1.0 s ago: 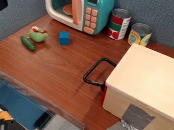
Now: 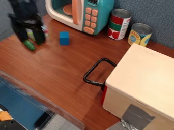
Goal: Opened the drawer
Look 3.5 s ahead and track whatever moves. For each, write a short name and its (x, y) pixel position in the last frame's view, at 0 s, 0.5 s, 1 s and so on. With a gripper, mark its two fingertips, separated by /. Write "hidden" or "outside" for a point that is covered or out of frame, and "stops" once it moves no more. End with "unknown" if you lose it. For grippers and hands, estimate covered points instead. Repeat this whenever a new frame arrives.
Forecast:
wooden drawer with red front and black handle: (135, 88) (135, 88) (135, 88) (135, 88) (133, 87) (123, 81) (112, 76) (102, 71)
black robot gripper: (23, 42)/(40, 45) (48, 55)/(66, 59) (70, 63)/(89, 68) (72, 70)/(90, 75) (80, 78)/(89, 80) (73, 72)/(80, 74) (65, 66)/(71, 68) (57, 61)/(62, 62)

